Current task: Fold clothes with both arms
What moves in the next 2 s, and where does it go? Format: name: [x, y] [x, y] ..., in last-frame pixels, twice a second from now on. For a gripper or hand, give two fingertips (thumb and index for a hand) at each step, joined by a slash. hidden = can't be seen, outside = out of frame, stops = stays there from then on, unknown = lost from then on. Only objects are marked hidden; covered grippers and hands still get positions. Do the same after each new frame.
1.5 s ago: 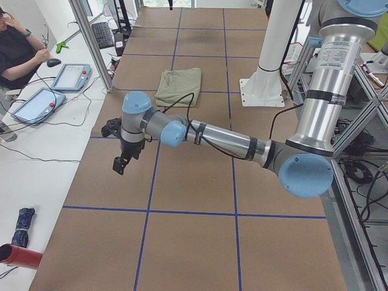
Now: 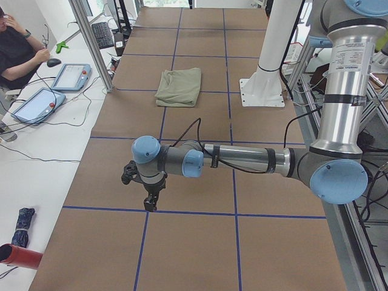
human hand on the left: [5, 22]/[4, 17] [6, 24]/[4, 19] [7, 27]/[5, 21] [9, 28]/[7, 23] [10, 28]/[8, 24]
robot's right gripper: [191, 9]/[191, 4] [192, 4]/outside [194, 2]/outside stops

